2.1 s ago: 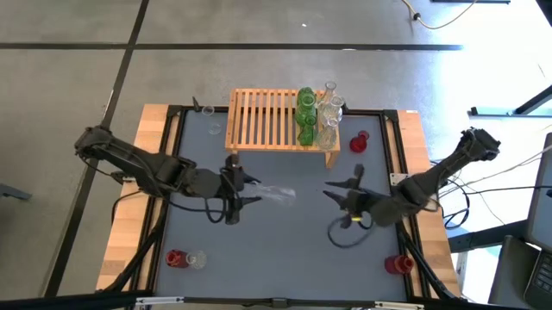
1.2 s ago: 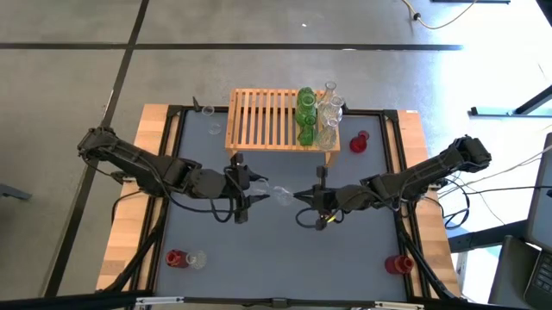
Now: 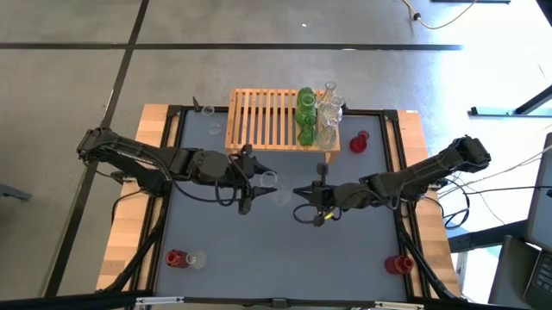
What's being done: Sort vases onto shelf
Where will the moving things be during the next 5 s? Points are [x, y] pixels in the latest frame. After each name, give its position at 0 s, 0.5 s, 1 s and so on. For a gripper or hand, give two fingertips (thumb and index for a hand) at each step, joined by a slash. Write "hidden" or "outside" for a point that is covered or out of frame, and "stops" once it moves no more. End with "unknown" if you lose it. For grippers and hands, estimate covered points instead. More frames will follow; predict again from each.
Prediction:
clear flared glass vase: [276, 188] [275, 170] [272, 139] [273, 109] [282, 99] [287, 97] stops
operator's hand: outside outside outside outside [253, 291]/[251, 283] [256, 280]/[254, 272] [257, 279]/[255, 271] [259, 280]/[255, 271] [256, 280]/[253, 272] [249, 283]/[246, 275] outside
robot's left gripper: [276, 174]/[276, 188] [278, 160]/[279, 173] [275, 119]/[278, 130] [282, 92]/[284, 103] [290, 81]/[291, 92] [292, 80]/[294, 89] [293, 79]/[295, 88] [293, 82]/[295, 92] [292, 81]/[295, 94] [289, 80]/[293, 94] [273, 86]/[278, 101]
robot's right gripper: [294, 190]/[294, 190] [296, 183]/[297, 182] [317, 172]/[317, 171] [329, 170]/[329, 169] [330, 171]/[330, 170] [330, 171]/[330, 170] [331, 171]/[331, 170] [331, 171]/[331, 170] [331, 171]/[331, 171] [331, 172]/[331, 172] [331, 176]/[331, 176]

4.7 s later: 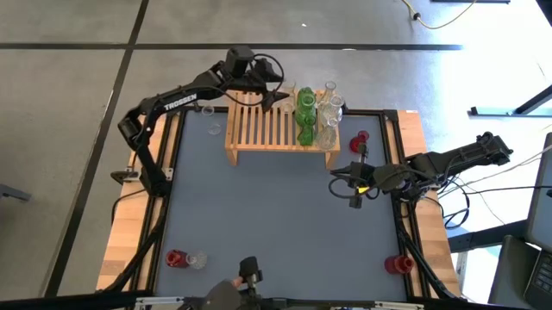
robot's left gripper: [285, 81]/[289, 95] [263, 100]/[268, 116] [244, 161]/[251, 179] [231, 230]/[235, 251] [235, 249]/[240, 268] [196, 253]/[203, 270] [189, 250]/[196, 267] [193, 253]/[197, 263] [211, 249]/[214, 259] [237, 227]/[239, 237] [251, 220]/[251, 231]
robot's right gripper: [331, 173]/[331, 172] [331, 178]/[331, 177] [324, 185]/[324, 184] [312, 227]/[311, 226] [309, 231]/[309, 230] [307, 220]/[307, 219] [307, 220]/[307, 219] [308, 220]/[308, 219] [309, 219]/[309, 218] [295, 223]/[295, 223] [273, 218]/[273, 218]

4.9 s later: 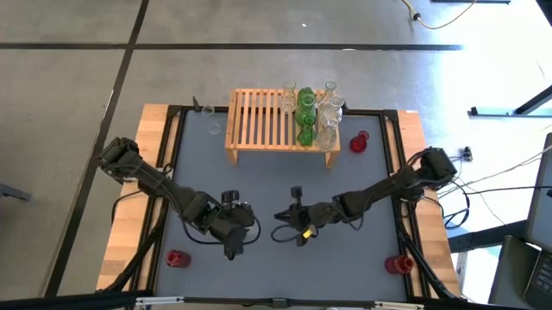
clear textured glass vase: hidden hidden hidden hidden hidden [275, 165] [277, 125] [286, 115] stops
robot's left gripper: [248, 220]/[249, 231] [255, 221]/[255, 231] [263, 218]/[263, 228] [267, 215]/[267, 226] [269, 213]/[269, 224] [278, 171]/[279, 182] [281, 112]/[284, 122] [291, 103]/[294, 111] [291, 102]/[294, 110] [290, 100]/[295, 112] [281, 95]/[285, 108]
robot's right gripper: [275, 218]/[275, 217] [270, 221]/[270, 220] [268, 218]/[268, 218] [268, 217]/[268, 217] [274, 209]/[274, 209] [309, 205]/[309, 204] [313, 217]/[313, 216] stops

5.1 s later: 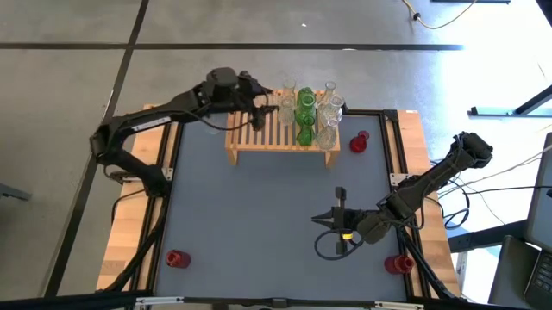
clear slender glass vase: [211, 121] [211, 121] [211, 121] [211, 121] [211, 121] [211, 121] [210, 119] [204, 113] [206, 112] [235, 143] [259, 178]
bystander's left hand: outside outside outside outside outside outside outside outside outside [5, 58]/[3, 62] [46, 54]/[42, 59]
robot's left gripper: [273, 91]/[279, 105] [226, 82]/[235, 93] [206, 96]/[217, 104] [204, 103]/[215, 109] [204, 105]/[215, 111] [205, 107]/[216, 114] [206, 108]/[215, 113] [201, 104]/[210, 110] [197, 96]/[207, 103] [226, 123]/[230, 134] [252, 162]/[250, 176]
robot's right gripper: [312, 219]/[312, 219] [312, 220]/[312, 219] [312, 220]/[312, 219] [312, 219]/[312, 219] [312, 219]/[312, 219] [312, 219]/[312, 219] [312, 219]/[312, 219] [312, 219]/[312, 219] [312, 219]/[312, 218] [312, 218]/[312, 217] [304, 196]/[304, 195]

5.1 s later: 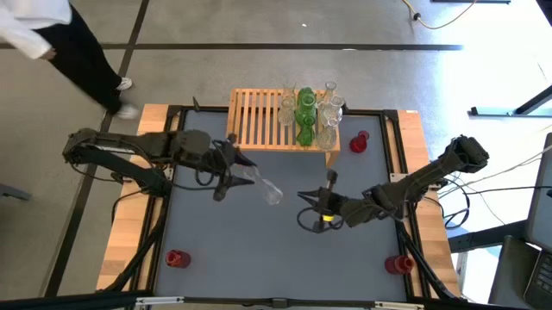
clear slender glass vase: [264, 185] [273, 191] [275, 189] [277, 179] [280, 158] [284, 137] [285, 128] stops
bystander's left hand: [56, 53]/[52, 59] [106, 67]/[102, 72] [135, 61]/[131, 66] [157, 48]/[153, 53] [162, 46]/[158, 51] [167, 45]/[163, 50] [170, 44]/[165, 49] [171, 44]/[166, 50] [172, 45]/[167, 50] [172, 46]/[168, 51] [167, 43]/[163, 48]
robot's left gripper: [257, 167]/[254, 181] [270, 173]/[267, 188] [272, 172]/[270, 186] [279, 167]/[276, 182] [278, 130]/[280, 144] [285, 111]/[287, 124] [288, 111]/[291, 124] [288, 111]/[291, 125] [288, 111]/[291, 125] [288, 108]/[292, 127] [279, 113]/[282, 134]
robot's right gripper: [299, 195]/[300, 194] [292, 202]/[292, 201] [290, 201]/[290, 200] [290, 199]/[290, 198] [313, 201]/[313, 200] stops

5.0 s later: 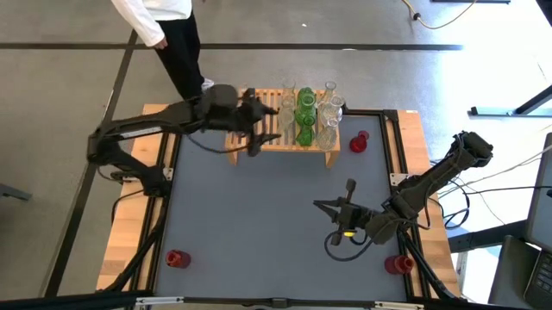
red glass vase: [399, 264] [399, 264] [399, 264] [399, 264] [399, 264] [399, 264] [399, 264] [391, 260] [372, 251] [352, 241] [324, 216]
bystander's left hand: [167, 43]/[163, 48] [167, 42]/[163, 47] [168, 41]/[164, 47] [198, 50]/[194, 55] [236, 55]/[231, 60] [265, 49]/[260, 54] [301, 45]/[297, 50] [309, 48]/[305, 53] [311, 34]/[307, 39] [312, 21]/[310, 25] [317, 18]/[314, 22]
bystander's right hand: outside outside outside outside outside outside outside [358, 7]/[361, 9] [367, 15]/[370, 18] [376, 23]/[379, 27] [384, 21]/[386, 25]
robot's left gripper: [279, 113]/[282, 134] [248, 168]/[243, 190] [252, 189]/[246, 212] [258, 201]/[252, 225] [254, 210]/[246, 235] [255, 210]/[246, 234] [255, 210]/[246, 234] [255, 210]/[246, 234] [255, 210]/[246, 234] [255, 212]/[247, 236] [253, 210]/[247, 231]
robot's right gripper: [314, 202]/[314, 201] [322, 223]/[322, 222] [355, 246]/[355, 246] [397, 268]/[397, 267] [404, 262]/[414, 251] [402, 264]/[413, 252] [403, 265]/[413, 253] [404, 269]/[412, 257] [406, 265]/[409, 261] [369, 251]/[371, 245] [335, 218]/[336, 212]

